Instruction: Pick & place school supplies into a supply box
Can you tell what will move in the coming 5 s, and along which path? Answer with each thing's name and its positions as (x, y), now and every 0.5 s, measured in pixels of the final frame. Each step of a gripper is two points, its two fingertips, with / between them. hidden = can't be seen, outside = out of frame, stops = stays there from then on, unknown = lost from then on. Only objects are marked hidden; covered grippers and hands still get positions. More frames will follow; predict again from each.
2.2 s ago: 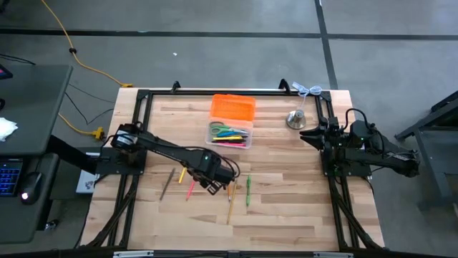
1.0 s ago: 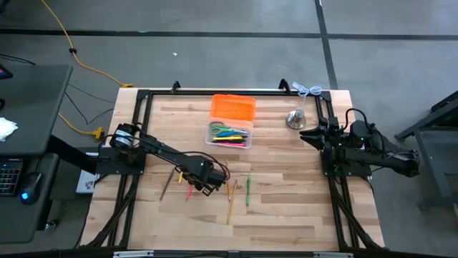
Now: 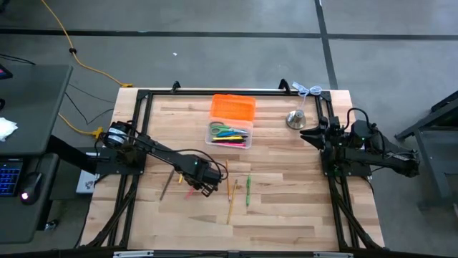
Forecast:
pink pen with blue cap: (193, 186) (194, 187) (198, 185) (203, 182) (215, 170) (225, 152) (236, 129) (238, 116) stops
robot's left gripper: (196, 182)/(198, 184) (197, 181)/(198, 182) (201, 181)/(202, 182) (206, 181)/(206, 182) (217, 168)/(218, 169) (227, 149)/(228, 150) (232, 129)/(232, 130) (232, 119)/(232, 120) stops
robot's right gripper: (299, 136)/(299, 133) (300, 136)/(299, 133) (302, 140)/(301, 136) (302, 139)/(300, 136) (287, 144)/(285, 142) (276, 144)/(275, 142) (266, 141)/(265, 139) (256, 133)/(255, 131) (242, 127)/(241, 123) (240, 120)/(239, 114) (237, 117)/(237, 112)

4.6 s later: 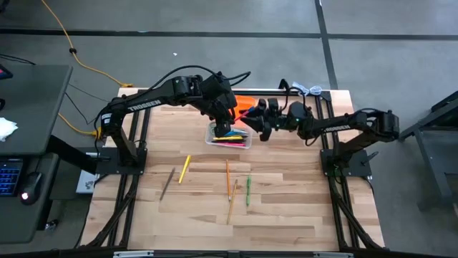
pink pen with blue cap: (240, 118) (239, 117) (238, 116) (238, 115) (235, 115) (233, 114) (232, 116) (232, 113) (234, 108) (230, 114) (227, 118)
robot's left gripper: (233, 121)/(233, 122) (233, 121)/(233, 122) (233, 121)/(233, 122) (230, 116)/(231, 117) (225, 109)/(225, 110) (210, 102)/(211, 103) (185, 91)/(186, 93) (172, 97)/(173, 98) (171, 114)/(172, 115) stops
robot's right gripper: (239, 119)/(239, 113) (237, 117)/(237, 112) (237, 115)/(237, 115) (237, 115)/(237, 114) (237, 114)/(237, 114) (237, 114)/(237, 114) (236, 115)/(236, 115) (233, 113)/(233, 113) (234, 106)/(234, 106) (223, 118)/(223, 118) (224, 119)/(224, 119)

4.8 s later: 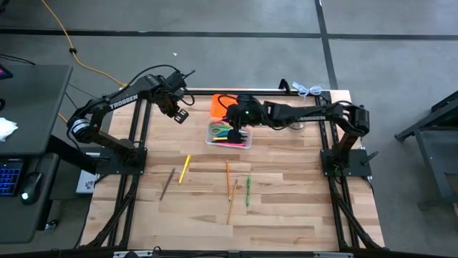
pink pen with blue cap: (225, 119) (230, 117) (235, 115) (239, 117) (241, 119) (236, 118) (226, 117) (220, 116) (217, 116) (216, 117) (213, 116)
robot's left gripper: (174, 114)/(175, 114) (175, 112)/(176, 113) (176, 112)/(177, 113) (188, 114)/(189, 115) (198, 115)/(199, 115) (201, 117)/(201, 118) (198, 119)/(198, 120) (196, 119)/(196, 119) (199, 119)/(200, 120) (206, 121)/(207, 121) (208, 122)/(208, 123)
robot's right gripper: (222, 120)/(222, 120) (229, 121)/(229, 121) (233, 116)/(233, 116) (236, 119)/(236, 119) (241, 122)/(241, 122) (233, 123)/(233, 123) (221, 122)/(221, 122) (219, 117)/(219, 117) (218, 114)/(218, 114) stops

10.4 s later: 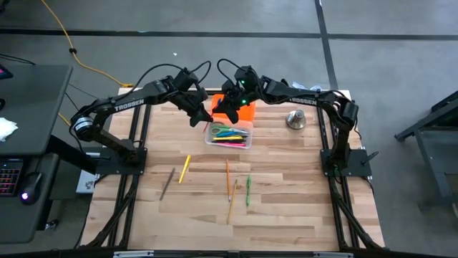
pink pen with blue cap: (211, 117) (211, 117) (206, 120) (203, 123) (210, 128) (213, 130) (214, 131) (215, 132) (214, 130) (222, 132) (226, 131)
robot's left gripper: (212, 119)/(212, 120) (212, 118)/(212, 119) (206, 121)/(206, 122) (201, 128)/(202, 128) (209, 132)/(209, 133) (215, 132)/(215, 132) (218, 132)/(218, 133) (217, 132)/(218, 132) (219, 129)/(220, 130) (219, 120)/(221, 123) (198, 110)/(203, 112)
robot's right gripper: (212, 112)/(212, 112) (212, 112)/(212, 112) (219, 118)/(218, 115) (226, 119)/(225, 113) (225, 120)/(223, 115) (222, 121)/(219, 117) (221, 121)/(218, 118) (220, 119)/(219, 118) (220, 117)/(220, 117) (226, 119)/(226, 119) (236, 123)/(236, 123)

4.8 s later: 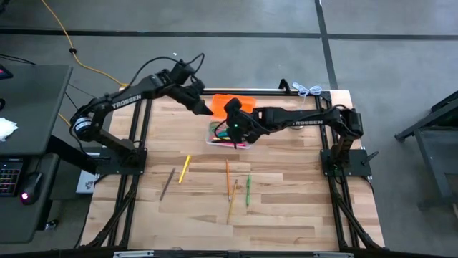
robot's left gripper: (210, 111)/(213, 114) (185, 105)/(190, 109) (191, 94)/(196, 99) (188, 101)/(193, 106) (189, 100)/(194, 105) (190, 101)/(194, 106) (190, 101)/(195, 106) (190, 101)/(195, 106) (190, 101)/(195, 106) (190, 102)/(195, 106) (179, 109)/(184, 113)
robot's right gripper: (233, 119)/(233, 119) (235, 129)/(235, 129) (234, 131)/(234, 131) (235, 136)/(235, 136) (235, 137)/(235, 137) (235, 135)/(235, 135) (235, 135)/(235, 135) (235, 137)/(236, 136) (235, 137)/(235, 135) (235, 133)/(235, 129) (241, 143)/(241, 139)

